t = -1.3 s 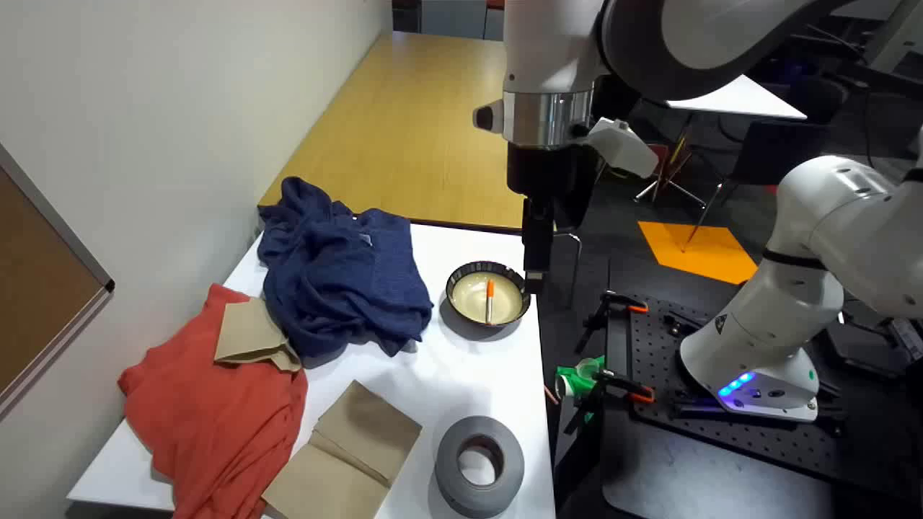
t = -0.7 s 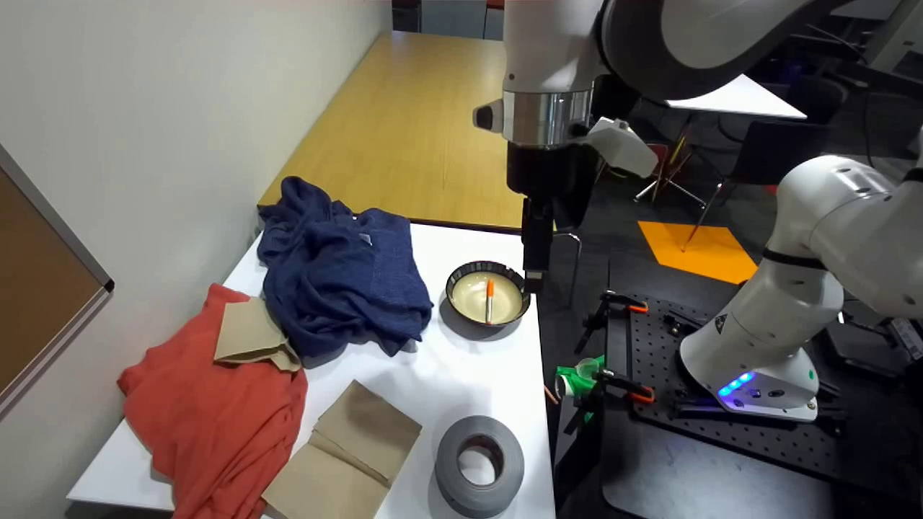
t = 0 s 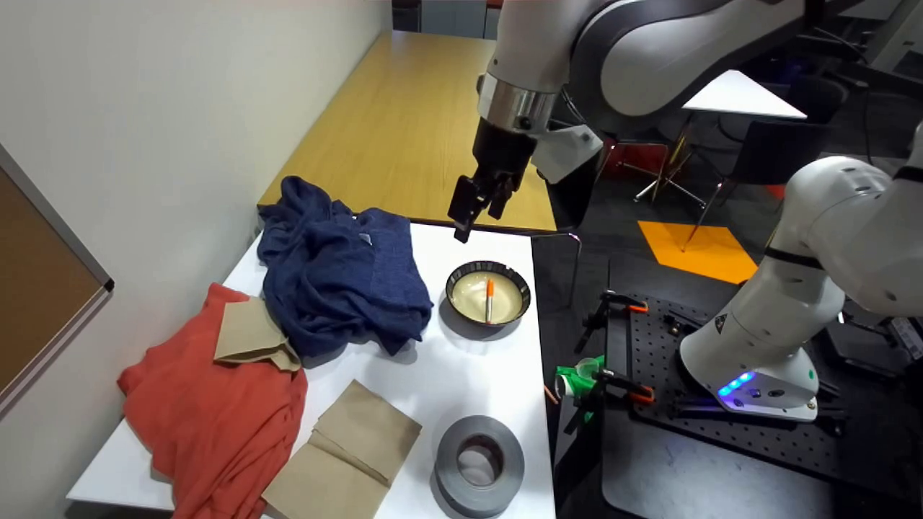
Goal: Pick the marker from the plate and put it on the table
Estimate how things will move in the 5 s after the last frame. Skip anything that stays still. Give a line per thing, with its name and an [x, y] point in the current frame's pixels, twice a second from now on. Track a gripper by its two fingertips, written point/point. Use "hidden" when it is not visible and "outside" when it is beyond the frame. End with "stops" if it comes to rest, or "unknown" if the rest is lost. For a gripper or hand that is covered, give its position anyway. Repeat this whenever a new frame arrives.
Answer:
marker with orange cap: [489, 303] [489, 303] [489, 303] [489, 303] [489, 303] [489, 303] [489, 303] [489, 303] [487, 302] [484, 294] [474, 279]
gripper: [491, 217]/[461, 238] [502, 220]/[463, 231] [509, 246]/[467, 246] [514, 267]/[475, 260] [506, 284]/[470, 276] [507, 292]/[472, 284] [507, 295]/[472, 288] [504, 300]/[473, 294] [494, 301]/[482, 299] [487, 296]/[482, 295] [481, 266]/[475, 265]

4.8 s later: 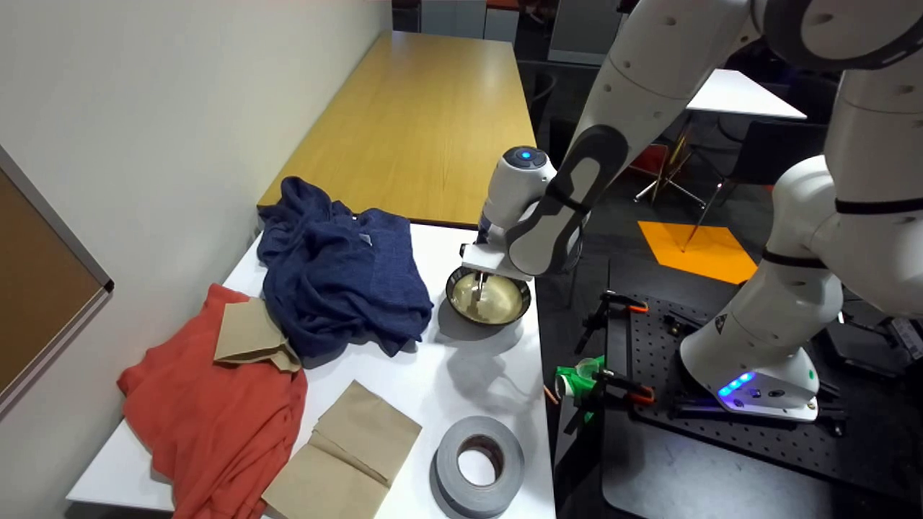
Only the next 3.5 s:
marker with orange cap: [480, 285] [464, 269] [451, 301] [462, 337] [473, 349] [469, 355] [467, 365] [479, 368]
gripper: [484, 278]/[479, 277] [467, 263]/[461, 262] [449, 298]/[443, 300] [462, 336]/[458, 340] [473, 346]/[469, 351] [468, 352]/[465, 356] [468, 356]/[461, 365] [468, 341]/[449, 367]

